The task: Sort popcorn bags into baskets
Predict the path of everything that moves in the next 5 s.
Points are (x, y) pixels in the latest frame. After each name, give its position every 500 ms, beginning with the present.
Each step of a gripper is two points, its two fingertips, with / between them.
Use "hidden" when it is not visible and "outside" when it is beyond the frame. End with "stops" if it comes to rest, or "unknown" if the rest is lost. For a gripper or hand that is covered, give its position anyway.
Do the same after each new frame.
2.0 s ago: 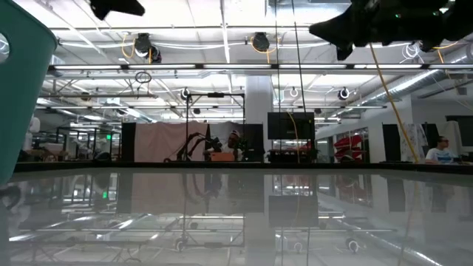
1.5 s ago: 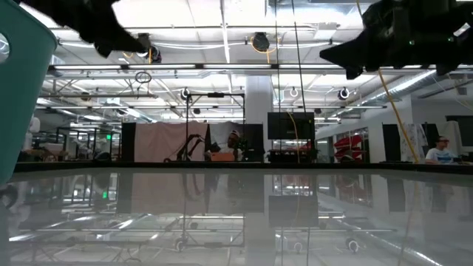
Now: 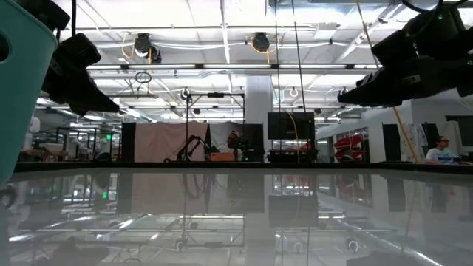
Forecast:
robot's left gripper: (118, 108)/(118, 108) (113, 106)/(113, 106) (114, 104)/(114, 104) (115, 103)/(115, 103) (117, 99)/(117, 99) (118, 95)/(118, 95) (115, 88)/(115, 87) (111, 80)/(111, 80) (111, 64)/(111, 64) stops
robot's right gripper: (337, 97)/(337, 97) (347, 88)/(347, 88) (362, 72)/(362, 72) (361, 76)/(361, 76) (368, 65)/(368, 65) (376, 60)/(376, 60) stops

